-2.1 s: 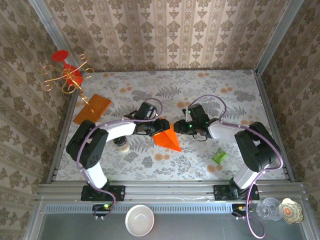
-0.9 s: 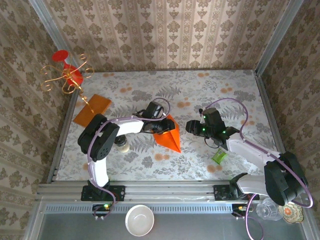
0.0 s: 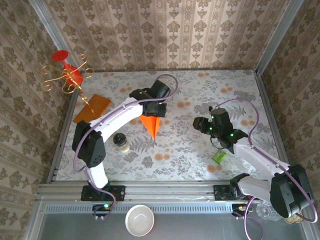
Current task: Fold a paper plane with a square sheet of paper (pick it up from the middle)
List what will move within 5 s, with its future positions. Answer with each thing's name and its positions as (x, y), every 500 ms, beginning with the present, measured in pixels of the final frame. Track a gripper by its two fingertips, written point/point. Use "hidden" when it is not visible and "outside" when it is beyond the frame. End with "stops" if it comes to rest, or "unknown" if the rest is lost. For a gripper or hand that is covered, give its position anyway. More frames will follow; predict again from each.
orange paper sheet: (151, 119) (146, 113) (153, 121) (158, 126) (162, 128) (165, 129) (164, 130) (164, 130) (164, 130) (165, 129) (171, 127)
robot's left gripper: (158, 112)/(160, 112) (153, 115)/(154, 116) (157, 121)/(159, 123) (166, 124)/(173, 127) (160, 127)/(169, 127) (157, 129)/(165, 128) (156, 133)/(161, 132) (156, 134)/(160, 133) (155, 133)/(159, 133) (154, 133)/(158, 132) (160, 134)/(167, 136)
robot's right gripper: (196, 120)/(203, 122) (209, 127)/(216, 130) (211, 130)/(218, 134) (210, 130)/(218, 134) (206, 130)/(214, 134) (200, 131)/(207, 136) (183, 132)/(190, 136) (169, 135)/(175, 138) (167, 134)/(170, 136) (171, 132)/(171, 133) (178, 129)/(178, 129)

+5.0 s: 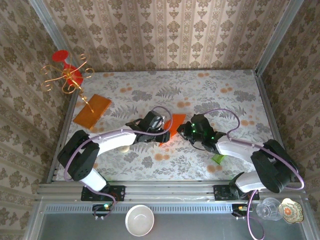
orange paper sheet: (171, 127) (178, 129) (179, 130) (179, 128) (177, 128) (175, 132) (172, 133) (171, 131) (169, 130) stops
robot's left gripper: (160, 135)/(168, 136) (168, 132)/(175, 137) (172, 135)/(177, 141) (173, 136)/(177, 141) (172, 136)/(175, 141) (170, 139)/(171, 139) (167, 138)/(167, 138) (168, 136)/(169, 136) stops
robot's right gripper: (178, 128)/(179, 129) (182, 129)/(182, 130) (183, 131)/(183, 131) (183, 132)/(183, 132) (181, 132)/(181, 132) (184, 129)/(189, 137) (185, 129)/(194, 136) (181, 134)/(190, 138) (174, 130)/(183, 133) (172, 127)/(181, 130) (172, 127)/(181, 130)

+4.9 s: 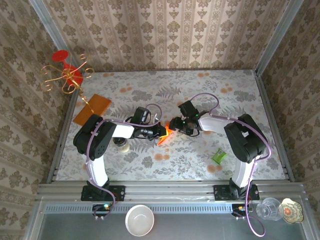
robot's left gripper: (168, 134)/(168, 134) (167, 135)/(168, 134) (164, 136)/(167, 134) (161, 140)/(165, 139) (160, 140)/(164, 139) (160, 138)/(164, 137) (159, 139)/(162, 138) stops
robot's right gripper: (172, 127)/(181, 130) (172, 128)/(182, 130) (172, 128)/(182, 130) (172, 128)/(182, 130) (172, 128)/(182, 130) (172, 128)/(182, 130) (172, 128)/(182, 131) (174, 128)/(184, 131) (167, 127)/(170, 128) (166, 128)/(168, 129) (168, 130)/(169, 131)

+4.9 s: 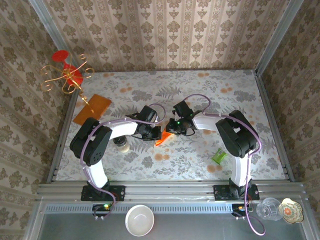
robot's left gripper: (160, 139)/(160, 139) (159, 136)/(160, 136) (165, 137)/(166, 137) (165, 139)/(166, 139) (163, 142)/(163, 142) (156, 147)/(157, 147) (164, 138)/(164, 138) stops
robot's right gripper: (168, 131)/(170, 131) (169, 131)/(170, 131) (169, 131)/(170, 131) (169, 131)/(169, 131) (170, 131)/(170, 132) (170, 131)/(170, 132) (169, 131)/(170, 131) (171, 130)/(171, 130) (174, 123)/(175, 123) (178, 124)/(178, 124) (168, 126)/(169, 126)

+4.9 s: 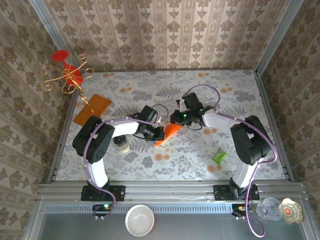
orange paper sheet: (170, 131) (170, 131) (170, 131) (169, 131) (169, 131) (169, 131) (168, 131) (168, 131) (167, 133) (162, 125) (163, 133)
robot's left gripper: (164, 139)/(164, 139) (164, 139)/(164, 139) (163, 140)/(164, 140) (162, 133)/(165, 133) (139, 128)/(150, 126) (131, 126)/(145, 123) (131, 126)/(146, 123) (132, 127)/(147, 124) (134, 128)/(148, 125) (137, 125)/(151, 121) (147, 131)/(157, 127)
robot's right gripper: (171, 120)/(172, 120) (169, 132)/(169, 132) (185, 121)/(185, 121) (190, 110)/(193, 112) (170, 129)/(183, 132) (167, 124)/(182, 127) (173, 130)/(186, 133) (173, 130)/(182, 133) (177, 132)/(177, 132) (169, 121)/(170, 121) (172, 132)/(172, 133)

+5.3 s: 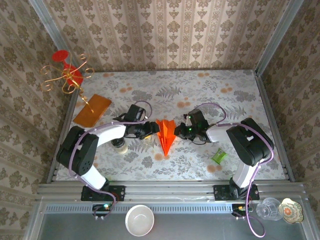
orange paper sheet: (166, 134) (167, 134) (167, 134) (167, 134) (165, 135) (165, 135) (165, 136) (165, 136) (173, 134) (179, 117) (183, 109)
robot's left gripper: (151, 134)/(159, 131) (158, 131)/(158, 131) (155, 132)/(155, 131) (155, 132)/(155, 132) (157, 131)/(157, 131) (158, 131)/(158, 131) (158, 131)/(158, 131) (158, 131)/(158, 131) (145, 128)/(153, 125) (134, 130)/(146, 126) (132, 130)/(145, 126)
robot's right gripper: (174, 133)/(175, 133) (175, 132)/(175, 132) (177, 130)/(177, 130) (178, 132)/(181, 133) (166, 136)/(174, 137) (160, 142)/(168, 142) (164, 141)/(169, 141) (164, 141)/(168, 141) (174, 138)/(175, 138) (182, 121)/(183, 121) (184, 113)/(186, 113)

